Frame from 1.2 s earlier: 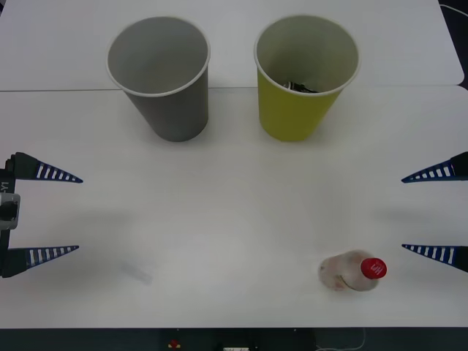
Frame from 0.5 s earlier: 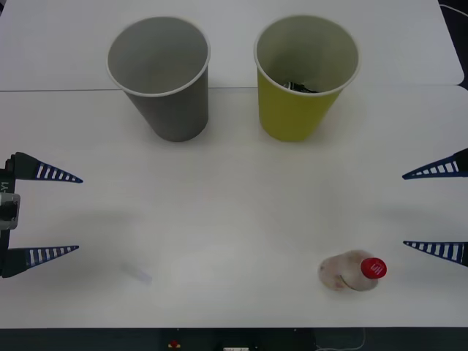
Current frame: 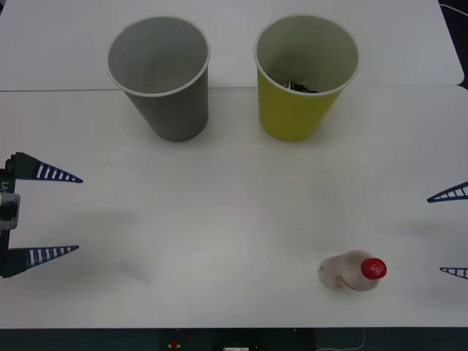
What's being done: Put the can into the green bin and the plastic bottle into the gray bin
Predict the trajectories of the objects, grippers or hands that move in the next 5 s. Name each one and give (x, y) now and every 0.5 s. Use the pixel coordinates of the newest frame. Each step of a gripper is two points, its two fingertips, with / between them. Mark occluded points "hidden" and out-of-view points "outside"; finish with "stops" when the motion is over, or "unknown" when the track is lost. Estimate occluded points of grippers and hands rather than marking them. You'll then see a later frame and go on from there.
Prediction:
plastic bottle with red cap: (351, 271) (351, 271) (351, 271) (351, 271) (351, 271) (351, 270) (350, 265) (350, 261) (342, 240) (332, 217) (321, 162)
robot's right gripper: (449, 270)/(435, 206) (459, 295)/(445, 231) (440, 310)/(432, 247) (400, 306)/(401, 249) (365, 298)/(371, 245) (337, 292)/(346, 242) (335, 279)/(340, 253) (335, 267)/(337, 256) (329, 253)/(332, 243) (316, 227)/(319, 217) (302, 173)/(306, 165)

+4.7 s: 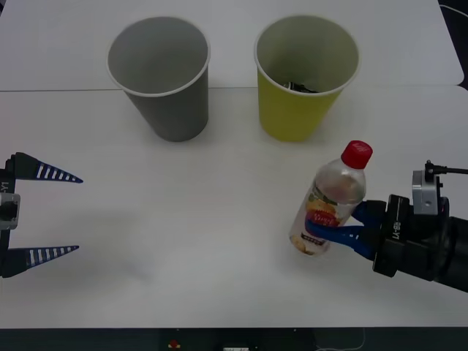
plastic bottle with red cap: (328, 202) (317, 143) (299, 92) (261, 64) (222, 35) (172, 16) (152, 19) (148, 22) (154, 65) (157, 83) (157, 88)
robot's right gripper: (311, 212)/(315, 202) (298, 153)/(302, 147) (282, 102)/(288, 98) (256, 75)/(263, 70) (208, 39)/(216, 34) (155, 7)/(165, 2) (133, 14)/(143, 9) (128, 13)/(150, 1) (119, 13)/outside (162, 32)/outside (225, 77)/(251, 30)

